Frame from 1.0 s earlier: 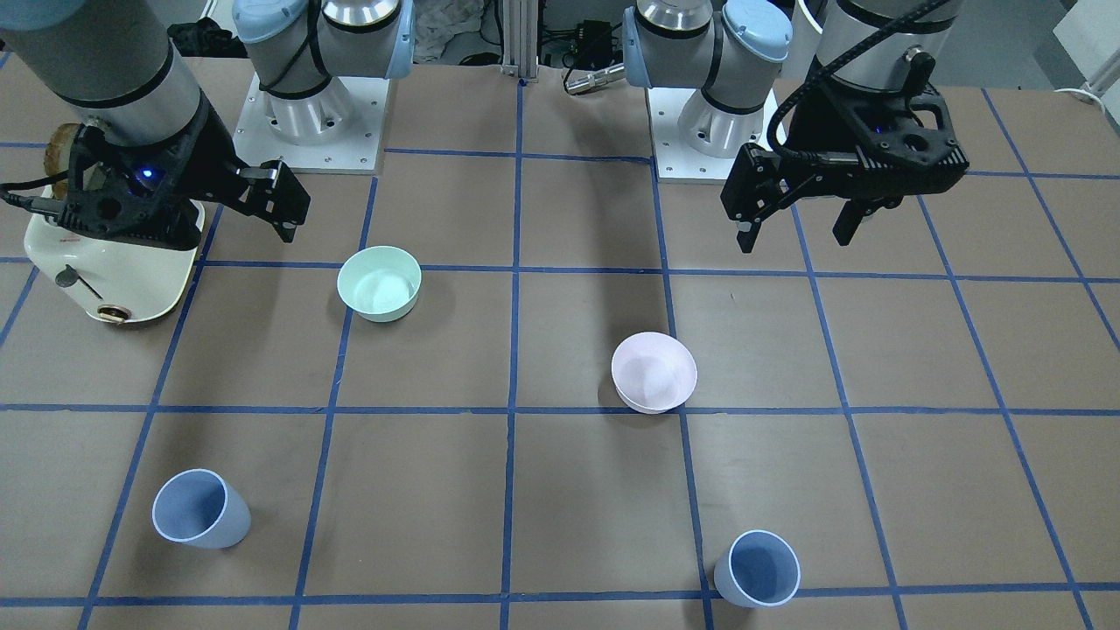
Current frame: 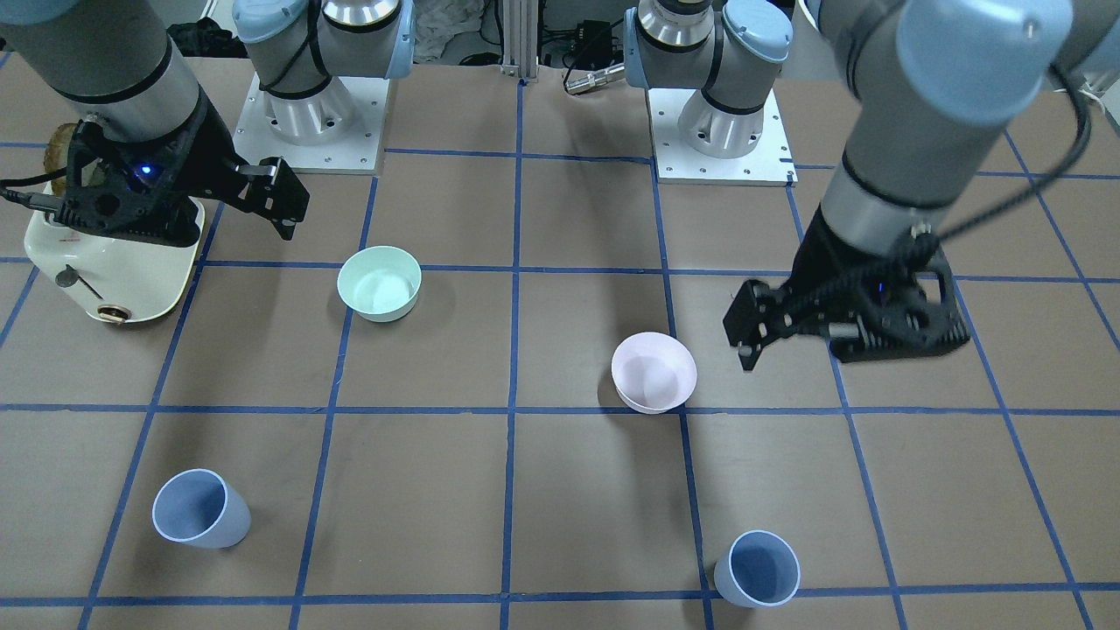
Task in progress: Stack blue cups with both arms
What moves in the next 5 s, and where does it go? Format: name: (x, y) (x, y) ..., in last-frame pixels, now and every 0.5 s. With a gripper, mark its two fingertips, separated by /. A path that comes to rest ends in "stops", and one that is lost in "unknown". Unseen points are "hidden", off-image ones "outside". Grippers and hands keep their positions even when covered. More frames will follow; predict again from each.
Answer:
blue cup: (758, 569) (758, 569) (758, 569) (745, 564) (608, 510) (515, 470) (502, 452) stops
blue cup: (201, 509) (201, 509) (201, 509) (201, 509) (201, 509) (201, 509) (201, 509) (198, 509) (193, 509) (261, 482) (381, 435)
robot's left gripper: (835, 356)/(747, 363) (822, 553)/(736, 554) (782, 571)/(712, 571) (735, 569)/(728, 569) (593, 531)/(589, 531) (472, 452)/(468, 452) (495, 448)/(463, 447) (572, 399)/(486, 400) (732, 267)/(638, 272) (751, 216)/(668, 220) (780, 223)/(697, 224)
robot's right gripper: (288, 233)/(199, 221) (288, 235)/(199, 223) (273, 256)/(184, 243) (223, 330)/(133, 315) (176, 419)/(84, 414) (190, 490)/(105, 488) (193, 515)/(110, 514) (197, 519)/(119, 518) (170, 518)/(158, 517) (190, 483)/(186, 483) (354, 423)/(350, 422)

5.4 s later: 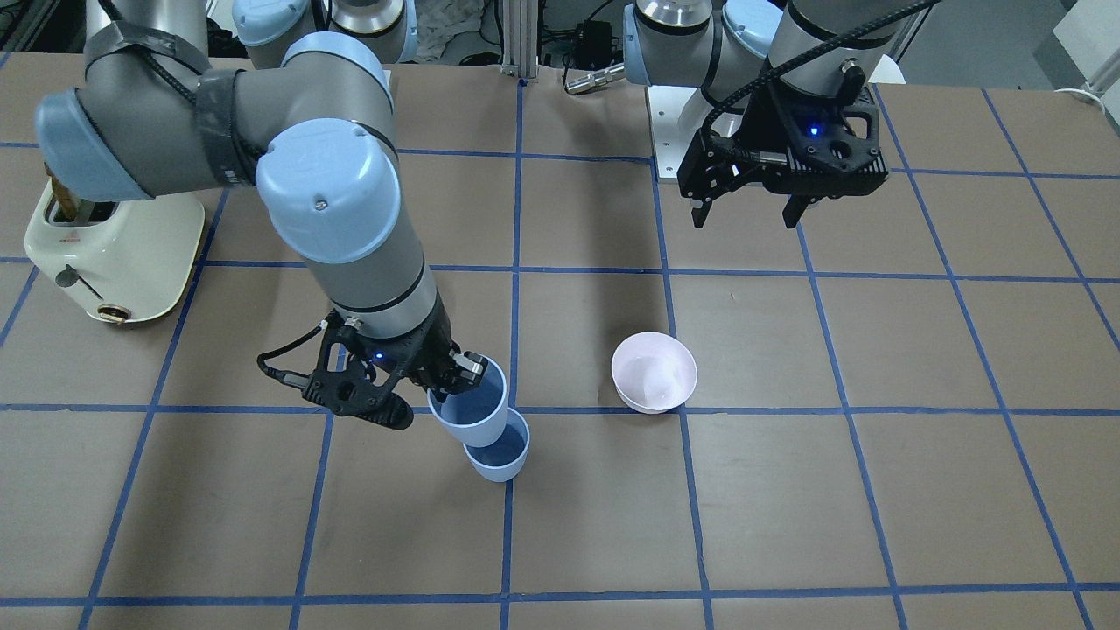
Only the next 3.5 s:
blue cup: (471, 401) (479, 411) (488, 422) stops
robot's right gripper: (438, 394)/(434, 392) (462, 393)/(459, 391) (469, 409)/(460, 406) (485, 429)/(423, 410) (405, 377)/(324, 361) (324, 275)/(237, 266) (312, 230)/(225, 219) (315, 225)/(229, 214)

